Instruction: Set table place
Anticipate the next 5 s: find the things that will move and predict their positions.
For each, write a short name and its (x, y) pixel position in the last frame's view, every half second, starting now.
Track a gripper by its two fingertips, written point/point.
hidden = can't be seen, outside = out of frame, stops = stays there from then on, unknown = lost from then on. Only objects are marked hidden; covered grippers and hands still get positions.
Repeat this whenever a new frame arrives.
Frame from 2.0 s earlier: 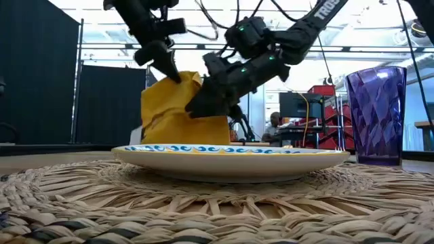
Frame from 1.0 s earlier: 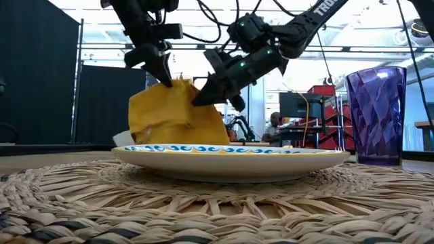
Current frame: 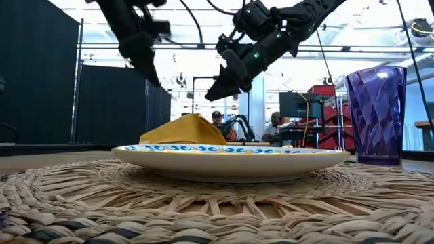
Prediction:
yellow cloth napkin: (186, 134) (186, 134) (186, 134) (191, 134) (208, 134) (219, 134) (219, 135) (219, 135) (219, 135) (219, 134) (205, 137)
left gripper: (157, 87)/(161, 85) (157, 40)/(161, 41) (155, 10)/(161, 7) stops
right gripper: (210, 102)/(205, 97) (204, 110)/(201, 108) (188, 118)/(185, 116) (208, 123)/(206, 121) (219, 118)/(217, 116) (226, 113)/(229, 110) (228, 111)/(240, 109) (232, 113)/(242, 112) (233, 115)/(240, 115) (234, 118)/(238, 117) (234, 135)/(237, 134)

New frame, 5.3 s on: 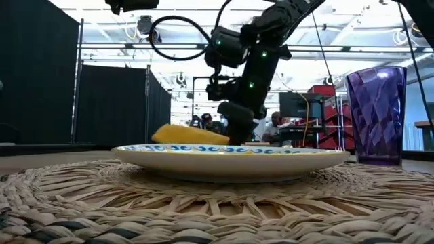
left gripper: (153, 8)/(159, 5) (153, 9)/(159, 6) (159, 32)/(164, 29) (173, 89)/(178, 86) (178, 126)/(183, 123) (167, 123)/(176, 118) (160, 131)/(170, 125) (164, 141)/(177, 133) (159, 144)/(177, 137) (157, 144)/(177, 138) (156, 143)/(180, 130)
right gripper: (233, 147)/(237, 146) (234, 143)/(237, 142) (238, 105)/(243, 106) (251, 27)/(260, 33) (270, 21)/(277, 27) (276, 34)/(283, 38) (278, 27)/(285, 31) stops

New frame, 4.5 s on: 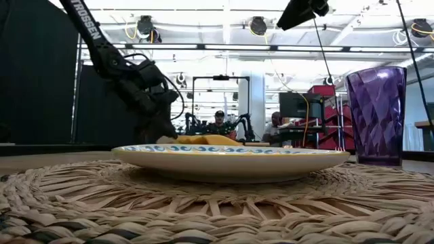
yellow cloth napkin: (203, 141) (203, 140) (199, 139) (195, 140) (193, 140) (192, 140) (191, 140) (191, 140) (193, 141) stops
left gripper: (157, 144)/(177, 138) (156, 143)/(180, 130) (161, 129)/(165, 128) (157, 134)/(160, 133) stops
right gripper: (277, 26)/(284, 30) (277, 26)/(284, 30) (279, 28)/(285, 33) (247, 61)/(253, 68) (227, 103)/(233, 107) (212, 139)/(216, 140) (212, 146)/(216, 147) (216, 147)/(220, 148) (227, 148)/(231, 148) (232, 148)/(237, 148) (223, 131)/(227, 132)

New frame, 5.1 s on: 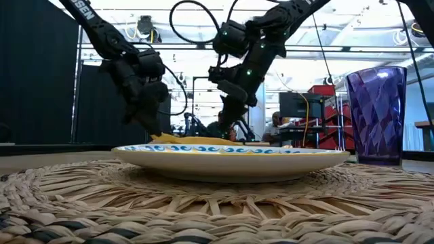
yellow cloth napkin: (195, 142) (194, 142) (192, 142) (192, 142) (192, 142) (192, 143) (190, 144) (187, 144) stops
left gripper: (159, 137)/(162, 136) (157, 139)/(160, 138) (156, 139)/(159, 138) (166, 129)/(170, 128) (176, 120)/(180, 118) (180, 139)/(186, 137) (175, 146)/(182, 145) (167, 146)/(173, 145) (169, 137)/(174, 134) (170, 132)/(175, 129) (170, 131)/(174, 129)
right gripper: (220, 129)/(223, 131) (207, 132)/(212, 134) (216, 147)/(221, 148) (214, 145)/(219, 146) (212, 143)/(216, 144) (215, 115)/(221, 117) (232, 112)/(238, 114) (237, 120)/(243, 121) (222, 134)/(227, 135) (211, 142)/(217, 144) (210, 146)/(217, 147)

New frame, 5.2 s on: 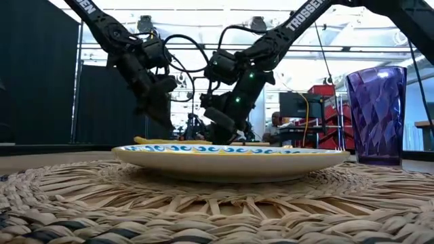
yellow cloth napkin: (184, 144) (188, 140) (192, 136) (195, 134) (196, 135) (197, 135) (197, 135) (196, 136) (193, 138) (189, 138) (185, 133)
left gripper: (170, 131)/(174, 129) (169, 131)/(173, 128) (168, 130)/(172, 127) (166, 131)/(171, 127) (164, 133)/(170, 129) (162, 136)/(168, 132) (161, 139)/(166, 135) (160, 142)/(164, 138) (158, 143)/(162, 139) (158, 138)/(161, 135) (160, 125)/(163, 123)
right gripper: (212, 147)/(218, 148) (212, 138)/(218, 138) (213, 128)/(217, 128) (214, 123)/(218, 123) (216, 124)/(219, 124) (216, 124)/(219, 124) (215, 124)/(218, 124) (212, 124)/(216, 124) (205, 129)/(209, 129) (202, 133)/(206, 132) (206, 135)/(210, 133)

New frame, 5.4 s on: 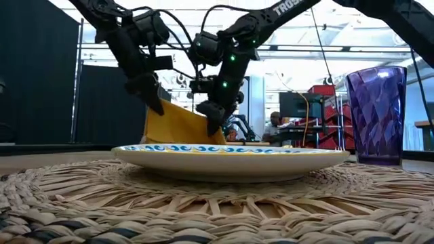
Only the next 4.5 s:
yellow cloth napkin: (182, 129) (184, 129) (182, 120) (182, 121) (188, 129) (191, 133) (185, 137) (178, 137) stops
left gripper: (161, 115)/(164, 113) (161, 116)/(163, 114) (159, 104)/(162, 102) (156, 108)/(159, 106) (161, 125)/(164, 123) (164, 132)/(167, 130) (153, 139)/(156, 137) (156, 136)/(159, 134) (155, 136)/(158, 134) (157, 132)/(161, 130)
right gripper: (210, 136)/(212, 134) (216, 135)/(218, 132) (207, 112)/(210, 110) (213, 116)/(215, 113) (221, 131)/(223, 128) (228, 139)/(231, 137) (236, 145)/(239, 143) (220, 119)/(222, 117) (201, 134)/(205, 134) (205, 140)/(211, 140)

